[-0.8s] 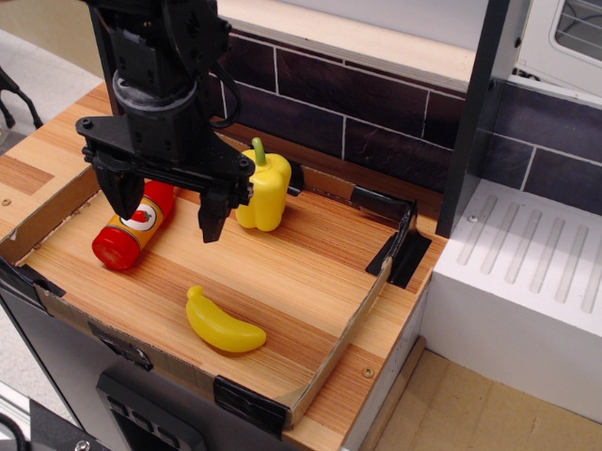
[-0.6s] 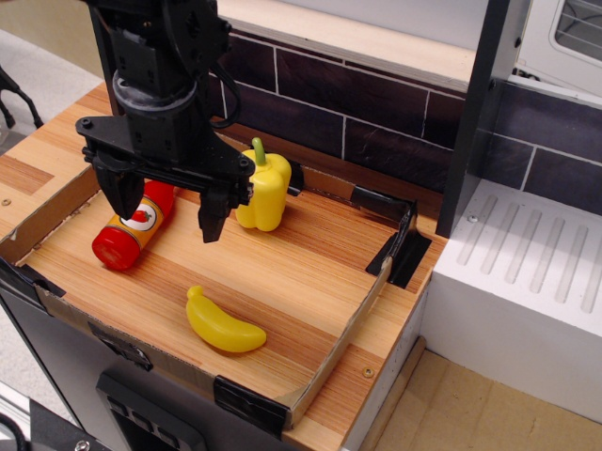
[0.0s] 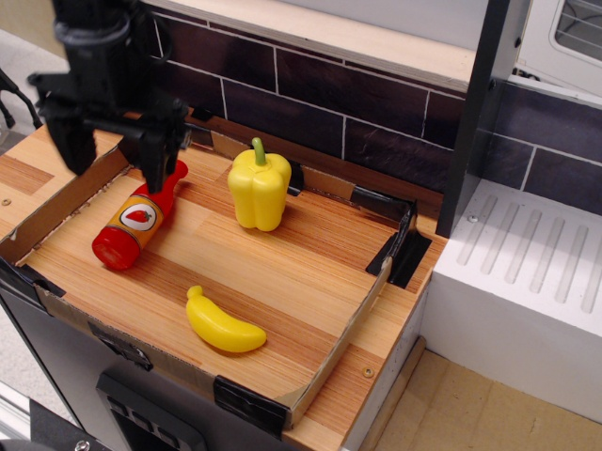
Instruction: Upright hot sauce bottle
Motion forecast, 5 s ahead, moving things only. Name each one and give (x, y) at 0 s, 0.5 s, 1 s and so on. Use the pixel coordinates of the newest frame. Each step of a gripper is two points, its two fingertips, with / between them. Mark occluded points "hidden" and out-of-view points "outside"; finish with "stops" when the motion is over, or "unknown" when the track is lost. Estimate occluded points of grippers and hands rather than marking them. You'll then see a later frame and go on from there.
red hot sauce bottle: (137, 218) (137, 218) (137, 218) (137, 218) (137, 218) (134, 216) (127, 212) (121, 209) (114, 209) (123, 188) (141, 167)
black robot gripper: (79, 173)/(155, 192) (90, 153)/(158, 173) (122, 159)/(187, 177) (142, 169)/(205, 187) (148, 175)/(207, 196) (149, 173)/(200, 193) (147, 166)/(187, 181) (143, 157)/(174, 167) (132, 140)/(160, 150) (130, 114)/(157, 124) (137, 97)/(163, 106)

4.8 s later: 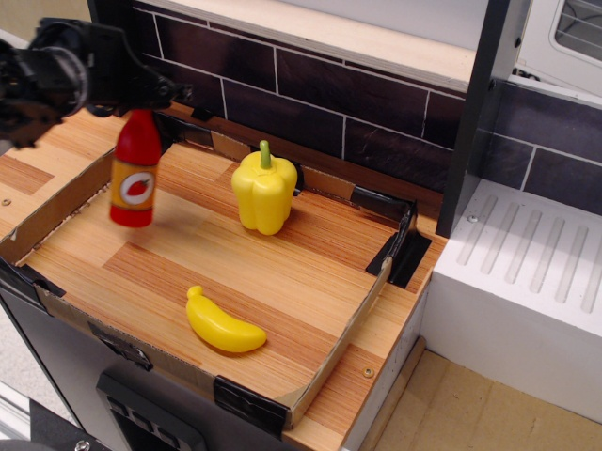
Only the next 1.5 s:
red hot sauce bottle: (135, 167) (150, 167) (165, 167) (180, 167)
black robot gripper: (133, 96)/(159, 104) (144, 99)/(170, 108) (156, 102)/(181, 111) (167, 105)/(192, 114)

